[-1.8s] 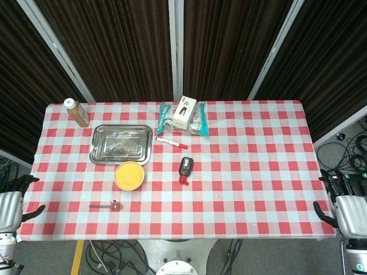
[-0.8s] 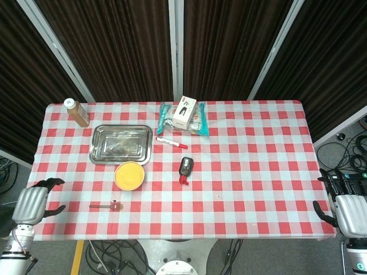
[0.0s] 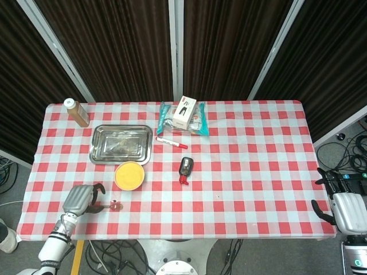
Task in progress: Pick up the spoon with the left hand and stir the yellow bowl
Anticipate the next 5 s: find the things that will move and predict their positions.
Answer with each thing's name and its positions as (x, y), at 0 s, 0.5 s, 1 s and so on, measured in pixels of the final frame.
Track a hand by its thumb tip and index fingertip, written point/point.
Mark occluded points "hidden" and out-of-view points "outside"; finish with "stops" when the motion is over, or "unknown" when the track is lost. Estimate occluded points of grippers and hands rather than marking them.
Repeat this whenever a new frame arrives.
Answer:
metal spoon: (107, 206) (107, 206) (107, 206) (106, 206) (97, 188) (112, 171) (116, 173) stops
left five-fingered robot hand: (103, 207)/(104, 193) (107, 209)/(107, 200) (106, 208)/(107, 202) (106, 208)/(107, 203) (95, 191)/(96, 186) (110, 173)/(111, 169) (113, 173)/(116, 168) (113, 174)/(116, 168) (113, 174)/(114, 169) stops
right five-fingered robot hand: (313, 201)/(315, 183) (313, 201)/(315, 183) (313, 201)/(316, 184) (314, 202)/(316, 184) (314, 201)/(317, 184) (317, 201)/(320, 184) (322, 197)/(329, 170) (325, 196)/(334, 163) stops

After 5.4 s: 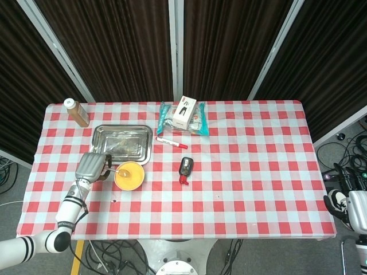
left five-fingered robot hand: (109, 171)/(110, 167) (109, 167)/(112, 162) (115, 168)/(118, 164) (116, 171)/(120, 166) (111, 167)/(114, 163) (112, 167)/(116, 163) (115, 170)/(118, 165) (113, 171)/(116, 166) (111, 170)/(112, 166) (113, 166)/(117, 161) (118, 166)/(123, 161)

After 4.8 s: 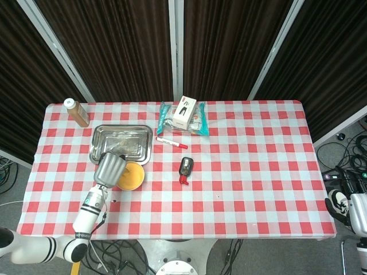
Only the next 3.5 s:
metal spoon: (122, 170) (120, 168) (118, 167) (116, 166) (114, 162) (114, 151) stops
left five-fingered robot hand: (119, 167)/(123, 161) (118, 166)/(122, 160) (115, 164)/(119, 158) (112, 163)/(117, 158) (110, 160)/(114, 154) (110, 153)/(110, 143) (102, 152)/(100, 133) (90, 156)/(88, 131)

